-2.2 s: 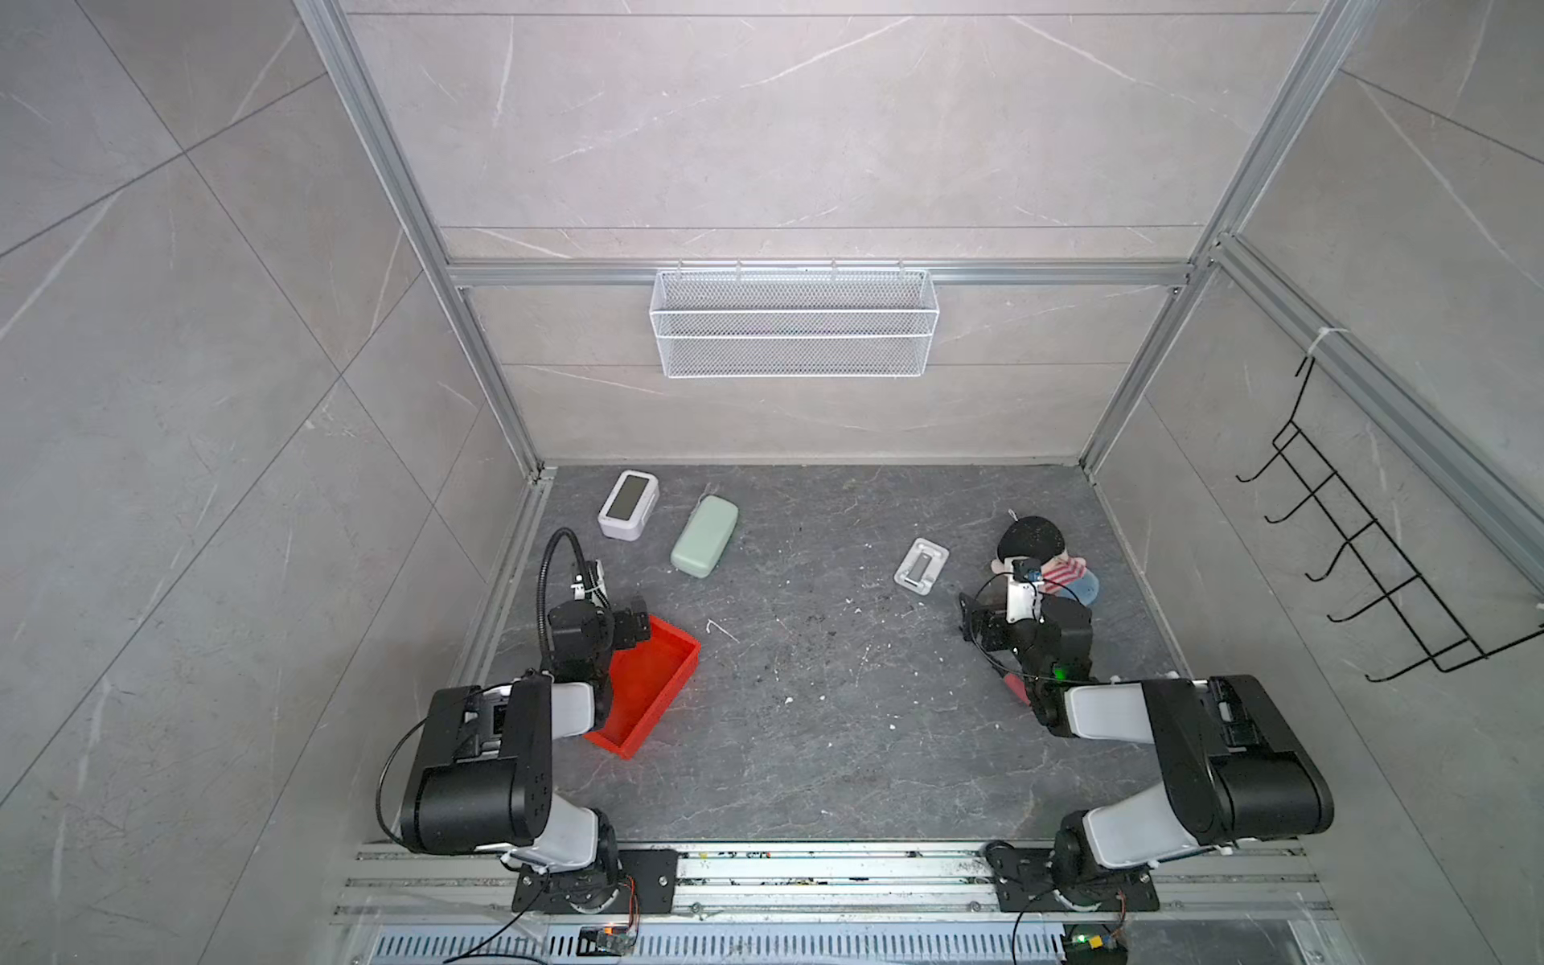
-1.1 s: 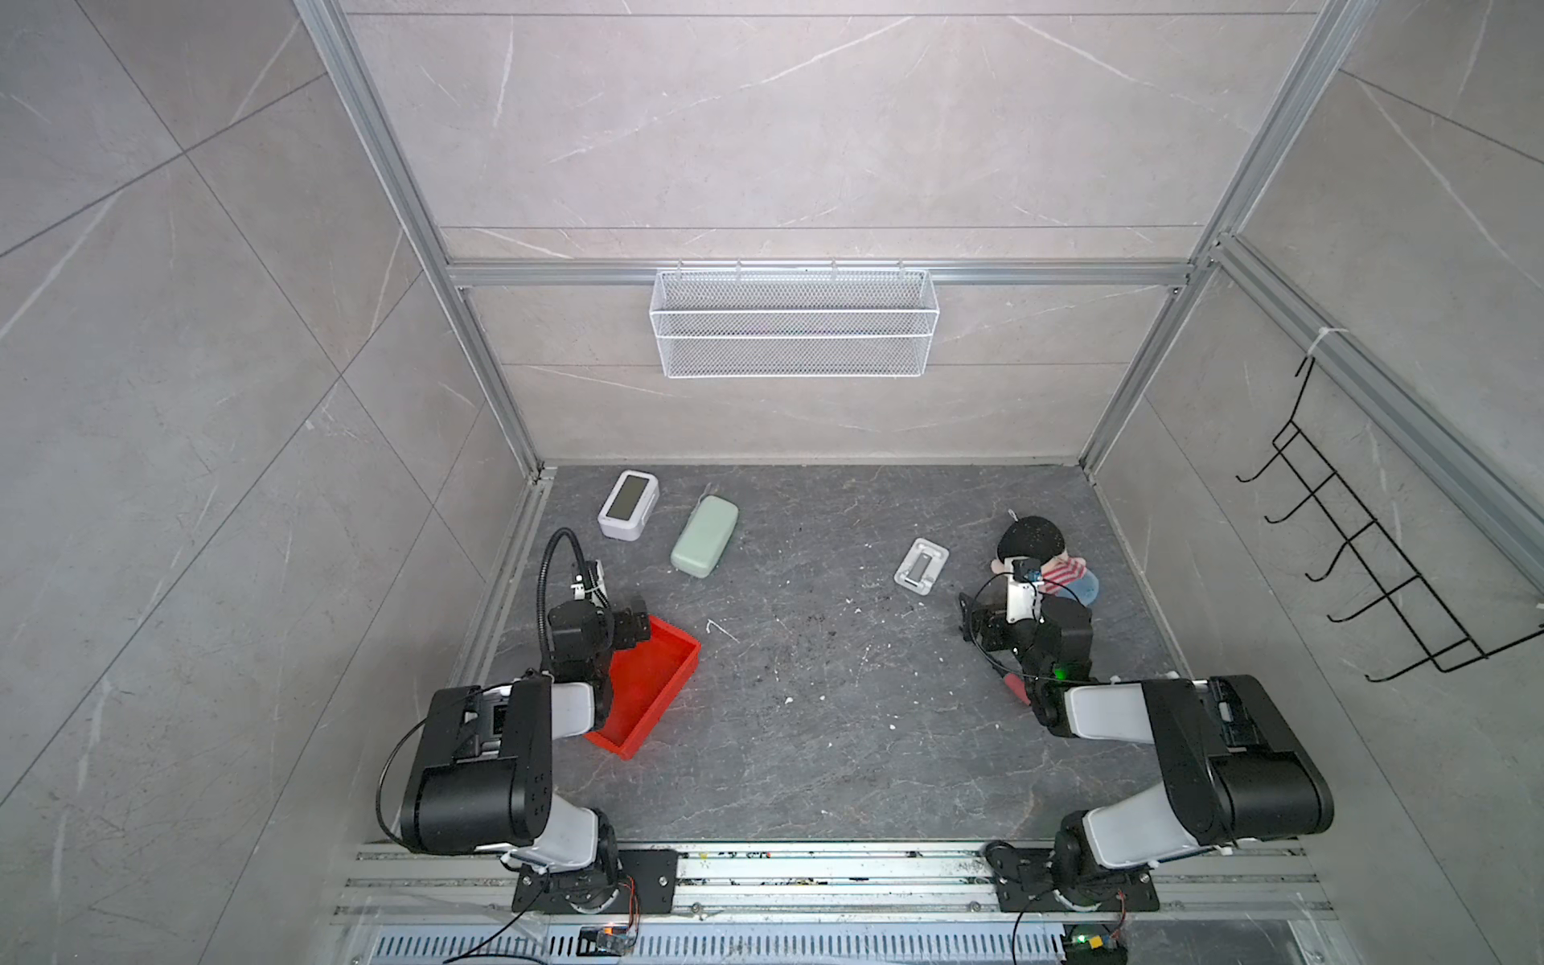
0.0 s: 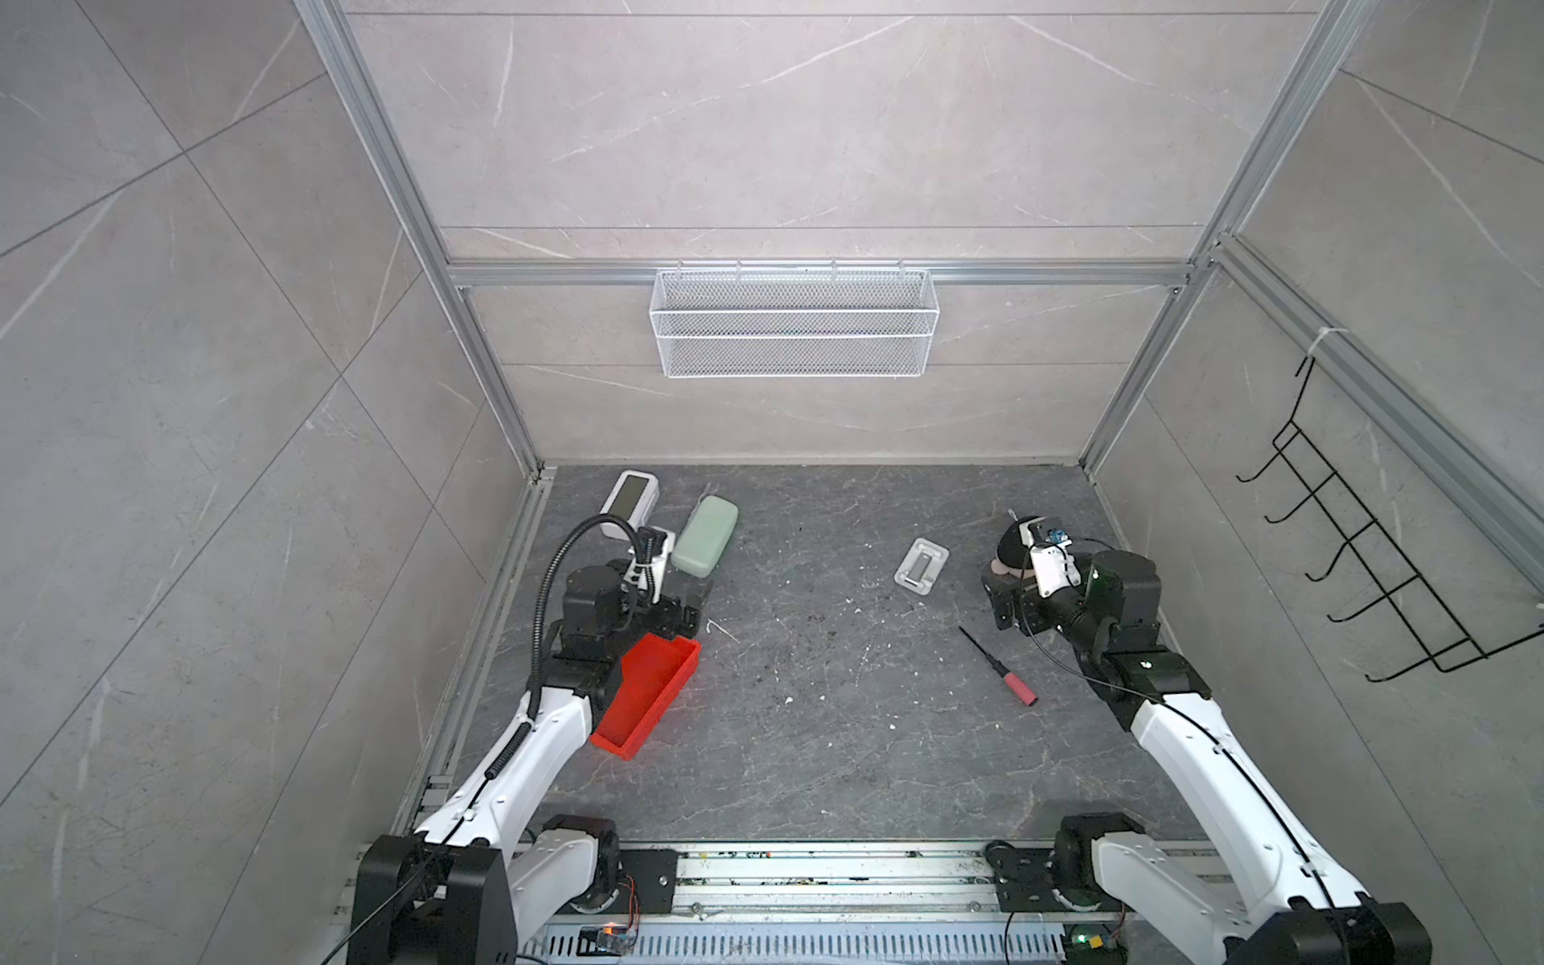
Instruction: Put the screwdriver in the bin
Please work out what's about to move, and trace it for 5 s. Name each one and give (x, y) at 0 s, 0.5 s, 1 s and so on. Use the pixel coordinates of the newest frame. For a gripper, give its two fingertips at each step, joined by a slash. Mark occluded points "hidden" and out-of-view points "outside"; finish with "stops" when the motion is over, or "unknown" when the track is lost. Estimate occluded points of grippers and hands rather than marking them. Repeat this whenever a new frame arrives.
red-handled screwdriver: (1001, 671) (1001, 671) (1001, 671) (1001, 671) (1001, 671) (1004, 669) (996, 638) (972, 589) (923, 568) (881, 557) (881, 559)
left gripper: (700, 625)/(688, 610) (777, 672)/(801, 646) (799, 688)/(827, 661) (799, 688)/(827, 661) (799, 688)/(827, 661) (797, 690)/(825, 664) (808, 675)/(834, 648) (830, 641)/(857, 612) (856, 607)/(879, 579) (868, 601)/(885, 577) (868, 590)/(882, 575)
right gripper: (994, 618)/(984, 584) (996, 647)/(979, 616) (974, 657)/(958, 630) (971, 656)/(961, 631) (977, 647)/(973, 636) (985, 647)/(984, 637) (984, 616)/(984, 604) (969, 564)/(970, 550) (931, 542)/(935, 530) (890, 533)/(893, 524) (890, 533)/(893, 524)

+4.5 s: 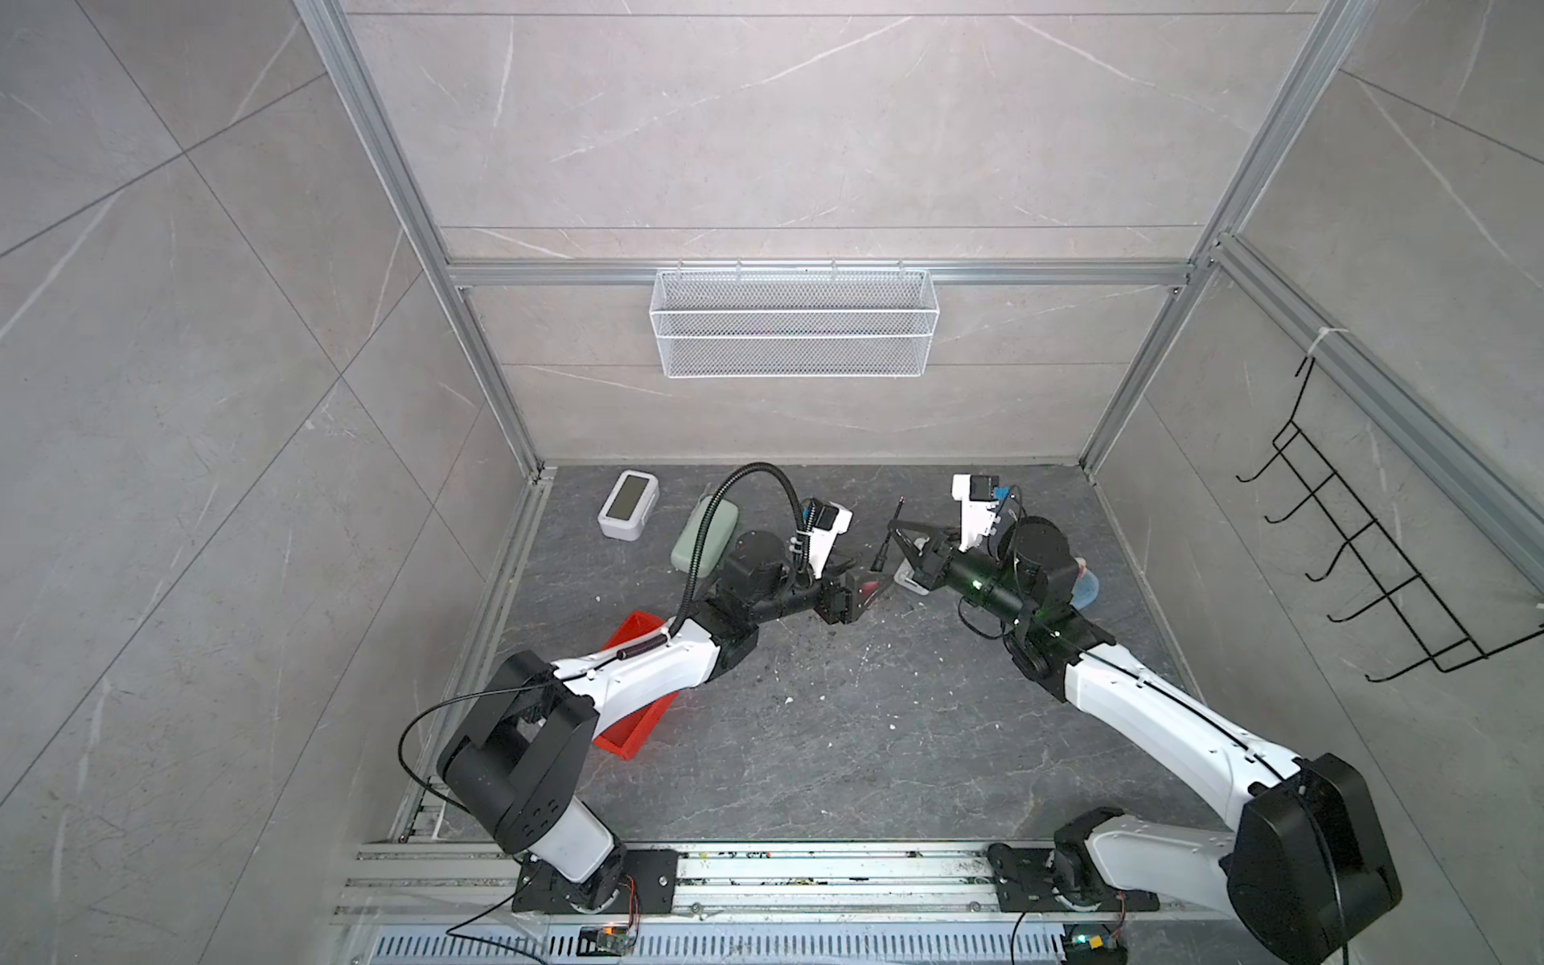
red-handled screwdriver: (881, 557) (881, 559) (872, 557) (843, 560) (772, 568) (699, 605) (654, 660) (639, 690) stops
left gripper: (868, 601)/(885, 577) (868, 590)/(882, 575) (862, 582)/(874, 571) (833, 584)/(845, 575) (763, 593)/(774, 583) (689, 629)/(692, 621) (647, 682)/(640, 674) (637, 707)/(626, 697) (639, 712)/(624, 700) (647, 710)/(623, 692) (662, 696)/(628, 673)
right gripper: (890, 533)/(893, 524) (890, 533)/(893, 524) (883, 537)/(899, 522) (865, 557)/(896, 530) (822, 601)/(854, 555) (769, 648)/(806, 602) (737, 673)/(782, 643) (736, 674)/(782, 644) (737, 675)/(782, 644) (739, 675)/(782, 644) (750, 665)/(793, 636)

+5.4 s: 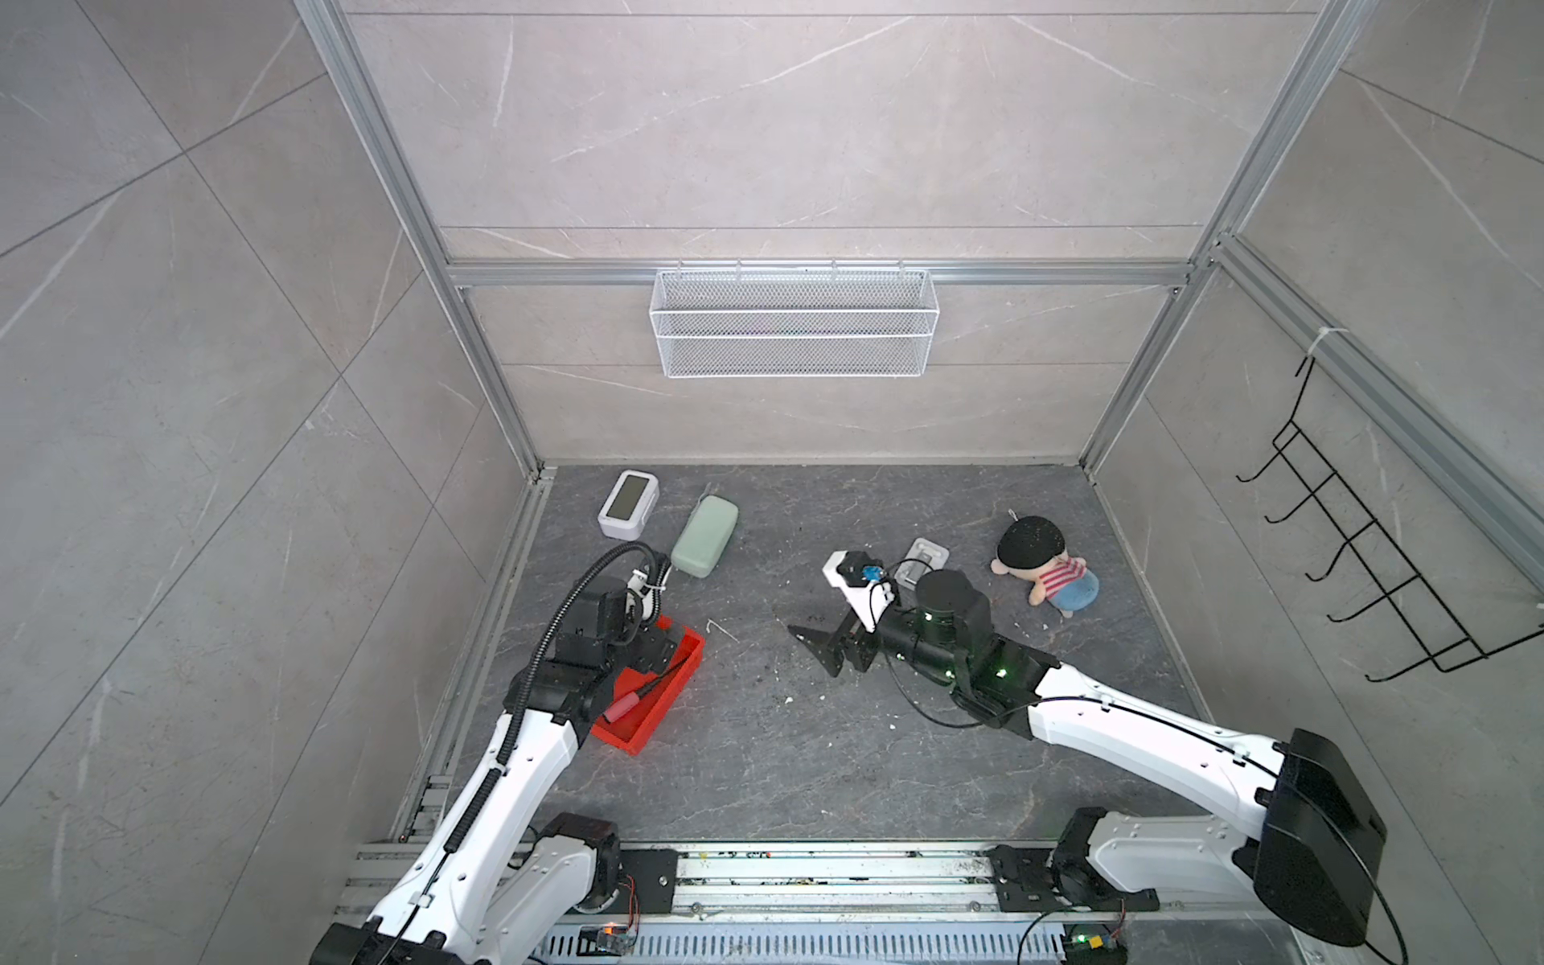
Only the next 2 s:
left gripper: (675, 659)/(644, 639) (677, 644)/(650, 630) (661, 643)/(639, 632) (652, 634)/(634, 626) (649, 627)/(634, 620)
right gripper: (789, 627)/(835, 610) (910, 616)/(924, 595) (961, 634)/(958, 597) stops

